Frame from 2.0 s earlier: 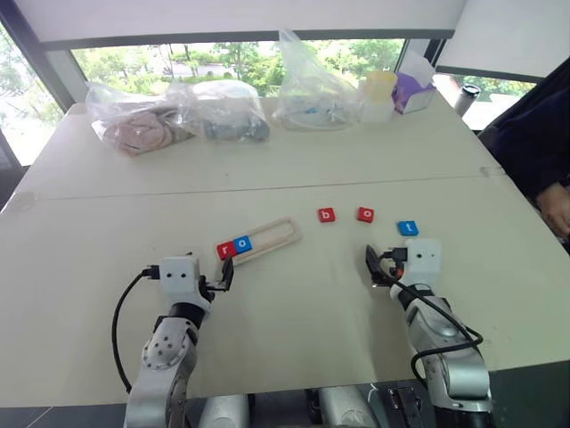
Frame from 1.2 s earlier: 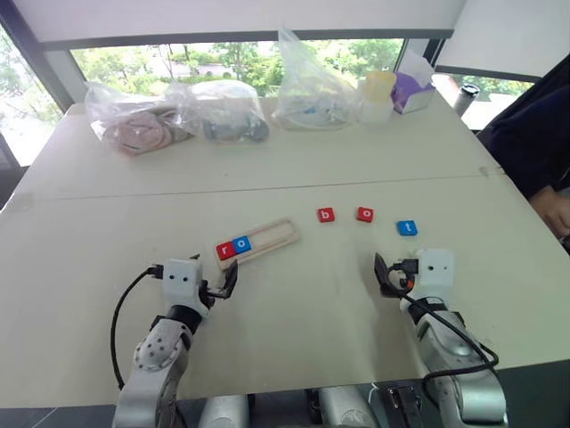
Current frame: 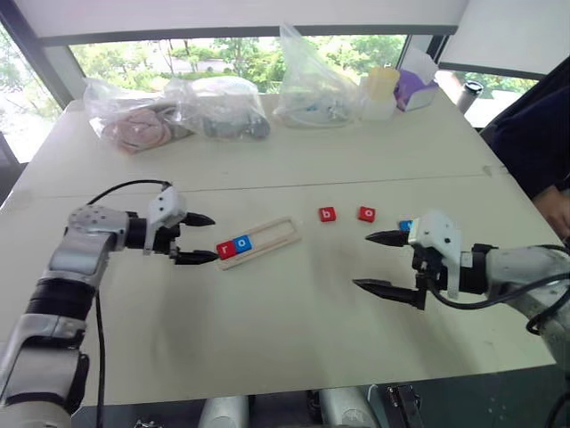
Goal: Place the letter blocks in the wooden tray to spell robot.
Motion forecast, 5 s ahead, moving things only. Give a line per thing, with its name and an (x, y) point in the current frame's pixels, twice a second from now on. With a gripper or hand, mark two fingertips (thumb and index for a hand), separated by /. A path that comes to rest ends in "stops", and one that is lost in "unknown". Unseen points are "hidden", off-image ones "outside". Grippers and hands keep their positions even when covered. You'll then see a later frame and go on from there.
wooden tray: (257, 243) (257, 243) (262, 243) (265, 244) (281, 263) (313, 291) (313, 291) (303, 291) (295, 290) stops
red letter r block: (226, 250) (226, 250) (231, 249) (234, 251) (248, 265) (277, 286) (277, 287) (268, 288) (258, 289) stops
blue letter o block: (242, 243) (242, 243) (247, 243) (250, 245) (265, 260) (297, 286) (297, 286) (287, 287) (278, 286) stops
red letter b block: (327, 214) (327, 214) (331, 215) (334, 218) (335, 218) (337, 218) (336, 219) (325, 218) (315, 215) (316, 214) (325, 220)
red letter o block: (366, 214) (366, 214) (370, 215) (373, 218) (374, 219) (376, 219) (375, 220) (364, 217) (353, 213) hidden (355, 212)
blue letter t block: (408, 227) (408, 227) (412, 230) (414, 233) hidden hidden hidden hidden hidden (397, 225) (395, 225)
left gripper: (219, 256)/(216, 223) (234, 267)/(227, 235) (237, 267)/(229, 235) (240, 269)/(232, 240) (251, 284)/(247, 252) (277, 308)/(278, 272) (278, 310)/(278, 269) (260, 313)/(259, 272) (227, 310)/(223, 270) (242, 290)/(231, 252) (245, 287)/(233, 251)
right gripper: (352, 280)/(364, 238) (340, 288)/(358, 245) (340, 284)/(360, 243) (340, 284)/(360, 242) (342, 282)/(361, 238) (345, 279)/(365, 237) (343, 278)/(363, 236) (332, 265)/(355, 228) (316, 227)/(345, 206) (305, 219)/(326, 204) (316, 221)/(331, 211)
person's hand: (568, 217)/(567, 235) (568, 218)/(567, 236) (568, 222)/(568, 243) (568, 225)/(568, 245) (568, 225)/(568, 245) (568, 225)/(568, 243) (568, 224)/(568, 243) (568, 220)/(564, 239) (567, 210)/(554, 228) stops

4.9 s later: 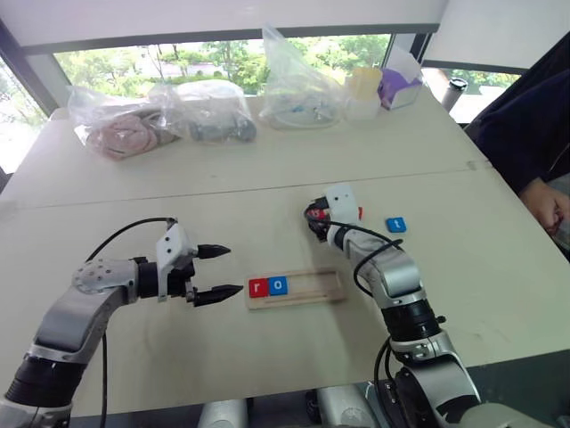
red letter b block: (316, 215) (361, 240) (382, 269) (383, 275) (383, 275) (384, 275) (375, 271) (320, 281) (309, 283) (304, 283) (301, 283)
left gripper: (244, 286)/(232, 251) (248, 289)/(238, 253) (256, 288)/(249, 250) (258, 289)/(251, 250) (259, 287)/(251, 249) (259, 288)/(251, 250) (255, 292)/(248, 252) (257, 294)/(249, 255) stops
right gripper: (307, 216)/(322, 206) (351, 243)/(367, 233) (371, 272)/(388, 261) (366, 277)/(391, 262) (380, 289)/(392, 256) (378, 294)/(384, 258) (374, 281)/(378, 262) (320, 291)/(320, 271) (311, 293)/(310, 272) (304, 293)/(305, 272) (300, 300)/(301, 266)

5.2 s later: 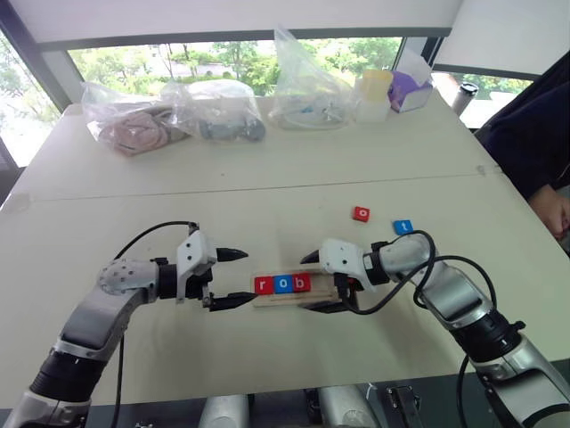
red letter o block: (361, 214) hidden (359, 214) (361, 219) (369, 242) (378, 265) (381, 275) (382, 275) (374, 276) (353, 278) (332, 281)
right gripper: (298, 306)/(300, 262) (311, 240)/(326, 207) (346, 199)/(382, 188) (341, 216)/(374, 208) (351, 241)/(381, 230) (362, 265)/(387, 253) (367, 281)/(389, 259) (382, 290)/(393, 255) (374, 292)/(377, 257) (353, 292)/(355, 263) (332, 292)/(332, 269)

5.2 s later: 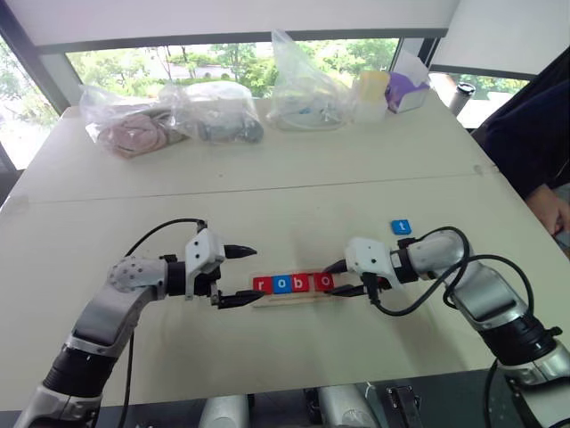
blue letter t block: (401, 227) (402, 227) (402, 227) (401, 227) (400, 227) (400, 227) (401, 232) (396, 258) (386, 278) (386, 278) (380, 276)
right gripper: (323, 292)/(323, 271) (321, 290)/(320, 270) (319, 292)/(318, 271) (343, 265)/(353, 243) (375, 228)/(399, 211) (388, 219)/(413, 206) (389, 232)/(409, 220) (385, 258)/(404, 247) (372, 280)/(393, 261) (377, 292)/(391, 259) (378, 291)/(383, 265)
person's hand: (568, 218)/(558, 233) (568, 219)/(560, 234) (568, 219)/(560, 235) (568, 218)/(560, 235) (568, 216)/(559, 234) (568, 215)/(559, 234) (568, 215)/(560, 234) (568, 217)/(563, 236) (563, 215)/(560, 230) (550, 207)/(547, 222) (551, 210)/(547, 228)

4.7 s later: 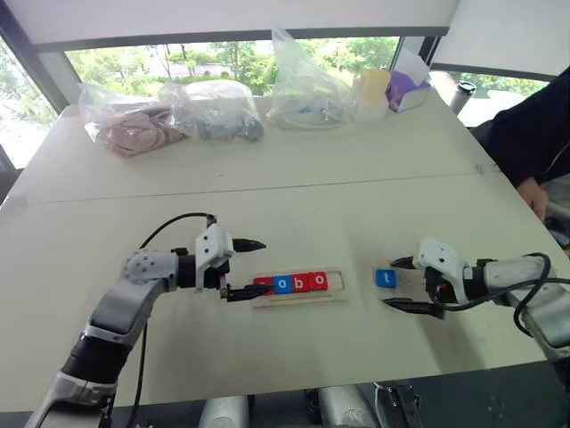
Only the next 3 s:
blue letter t block: (386, 278) (377, 275) (346, 281) (340, 280) (335, 280) stops
right gripper: (382, 300)/(389, 264) (376, 285)/(379, 266) (346, 291)/(346, 271) (341, 291)/(341, 270) (335, 290)/(335, 269) (332, 291)/(331, 263) (330, 292)/(329, 252)
person's hand: (545, 204)/(541, 221) (555, 214)/(551, 232) (568, 223)/(563, 240) stops

